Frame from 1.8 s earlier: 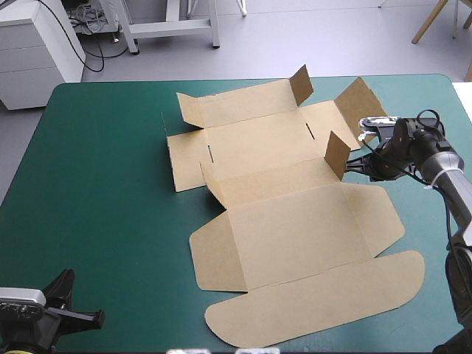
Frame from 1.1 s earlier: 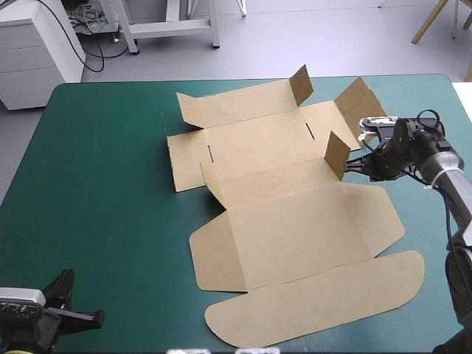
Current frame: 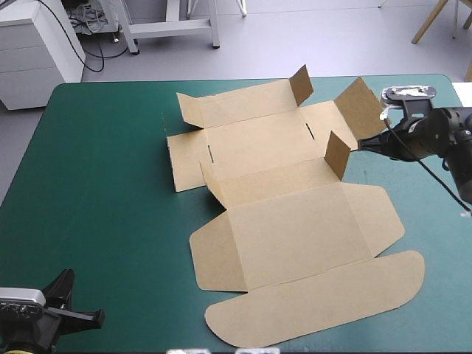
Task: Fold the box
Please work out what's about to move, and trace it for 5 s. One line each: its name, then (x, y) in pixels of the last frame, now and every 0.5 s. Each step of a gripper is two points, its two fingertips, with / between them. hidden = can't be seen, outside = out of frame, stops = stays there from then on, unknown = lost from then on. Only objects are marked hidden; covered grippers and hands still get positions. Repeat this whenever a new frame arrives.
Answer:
brown cardboard box: (288, 210) (288, 210) (288, 210) (288, 210) (288, 210) (289, 210) (289, 210) (280, 212) (264, 217) (247, 222) (247, 225)
right gripper: (367, 146)/(372, 148) (377, 149)/(383, 153) (367, 140)/(383, 156) (351, 121)/(371, 140) (323, 121)/(354, 131) (327, 135)/(347, 140) (330, 150)/(340, 151) (314, 156)/(319, 155) (284, 158)/(287, 155) (254, 159)/(255, 155) (249, 157)/(254, 151)

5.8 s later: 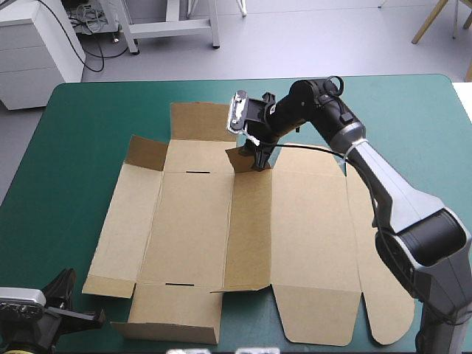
left gripper: (70, 269)/(74, 271) (48, 269)/(93, 270) (44, 256)/(94, 258) (52, 237)/(93, 240) (77, 234)/(98, 238) (102, 232)/(104, 236) (134, 234)/(115, 236) (144, 233)/(128, 232) (138, 230)/(131, 228) (152, 206)/(146, 203) (176, 168)/(171, 163)
right gripper: (243, 153)/(254, 145) (255, 156)/(267, 148) (287, 171)/(300, 166) (322, 198)/(340, 190) (346, 214)/(359, 209) (370, 231)/(378, 229) (387, 243)/(392, 242) (389, 246)/(394, 244) (384, 249)/(389, 247) (381, 251)/(386, 248) (379, 251)/(384, 249)

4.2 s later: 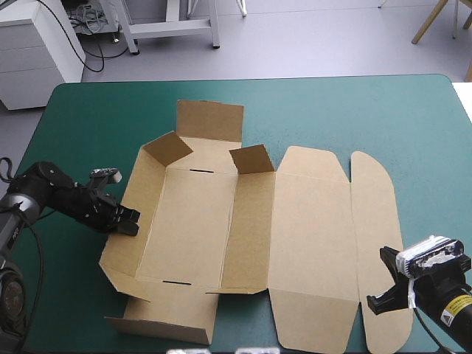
brown cardboard box: (253, 232) (250, 232) (248, 233) (252, 232) (263, 235) (272, 241) (275, 245) (275, 247) stops
left gripper: (138, 229)/(131, 227) (161, 191)/(156, 187) (184, 161)/(180, 155) (203, 154)/(201, 147) (218, 148)/(217, 141) (225, 151)/(224, 143) (229, 159)/(228, 152) (232, 164)/(231, 157) (234, 169)/(234, 162) stops
right gripper: (382, 250)/(387, 248) (380, 251)/(385, 249) (378, 251)/(383, 249) (378, 251)/(383, 249) (378, 251)/(383, 249) (378, 251)/(383, 249) (380, 250)/(385, 248) (383, 248)/(389, 245) (387, 245)/(392, 242) (381, 217)/(388, 217) (370, 178)/(381, 182)

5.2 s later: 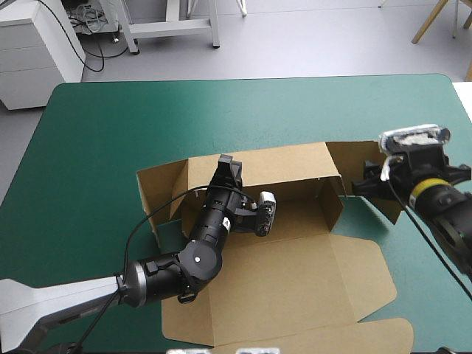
brown cardboard box: (276, 250) (276, 250) (276, 250) (274, 251) (272, 251) (272, 251) (271, 251) (268, 249) (265, 248) (260, 250) (258, 242)
left gripper: (236, 170)/(236, 163) (236, 170)/(236, 163) (236, 170)/(236, 163) (236, 170)/(236, 163) (236, 170)/(236, 163) (236, 170)/(236, 163) (236, 170)/(236, 163) (232, 169)/(232, 162) (230, 169)/(230, 161) (230, 172)/(231, 157) (234, 181)/(236, 156)
right gripper: (367, 164)/(378, 169) (349, 90)/(366, 105) (347, 111)/(375, 125) (358, 137)/(373, 146) (360, 162)/(371, 166) (355, 186)/(363, 188) (334, 203)/(342, 203) (312, 208)/(328, 201) (303, 200)/(320, 192) (306, 190)/(314, 186) (308, 176)/(314, 173)

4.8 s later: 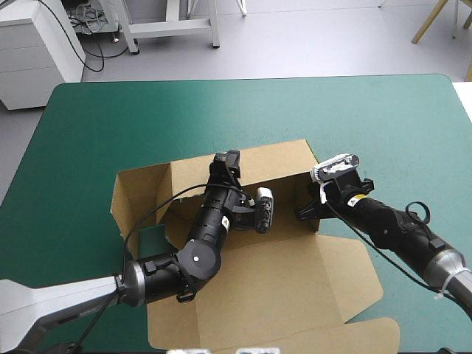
brown cardboard box: (256, 251) (260, 231) (263, 210) (265, 207) (265, 208) (262, 209) (260, 211) (264, 225) (273, 240) (277, 244) (276, 244)
left gripper: (232, 178)/(234, 153) (237, 184)/(239, 160) (242, 191)/(244, 167) (198, 187)/(212, 171) (150, 183)/(167, 174) (110, 179)/(117, 175) (70, 174)/(67, 177) (61, 175)/(56, 178) (64, 176)/(58, 179) stops
right gripper: (307, 189)/(313, 186) (309, 160)/(315, 158) (311, 132)/(317, 129) (311, 127)/(317, 124) (311, 127)/(317, 125) (310, 128)/(316, 127) (310, 129)/(316, 128) (319, 143)/(325, 143) (329, 162)/(335, 162) (330, 168)/(335, 167) (323, 145)/(342, 147)

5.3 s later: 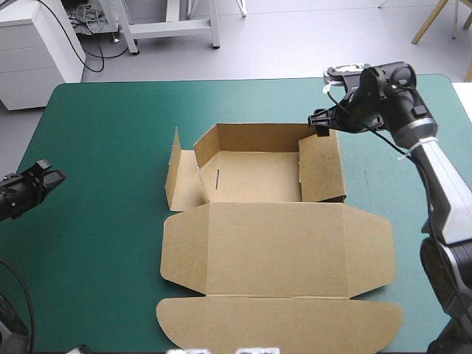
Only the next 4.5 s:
brown cardboard box: (276, 244) (276, 244) (276, 244) (276, 244) (280, 236) (284, 228) (284, 212) (278, 192) (253, 182) (237, 175)
left gripper: (65, 175)/(60, 178) (62, 171)/(56, 175) (60, 171)/(55, 175) (60, 171)/(55, 175) (63, 174)/(58, 177) (65, 176)/(61, 180) (69, 177)/(65, 180) (75, 174)/(72, 178) (92, 163)/(89, 167) (116, 155)/(114, 160)
right gripper: (319, 123)/(354, 127) (342, 94)/(361, 109) (322, 151)/(360, 153) (315, 171)/(355, 171) (320, 162)/(347, 161) (326, 151)/(339, 150) (329, 130)/(335, 129) (329, 103)/(334, 102) (316, 98)/(321, 98) (306, 94)/(312, 94)

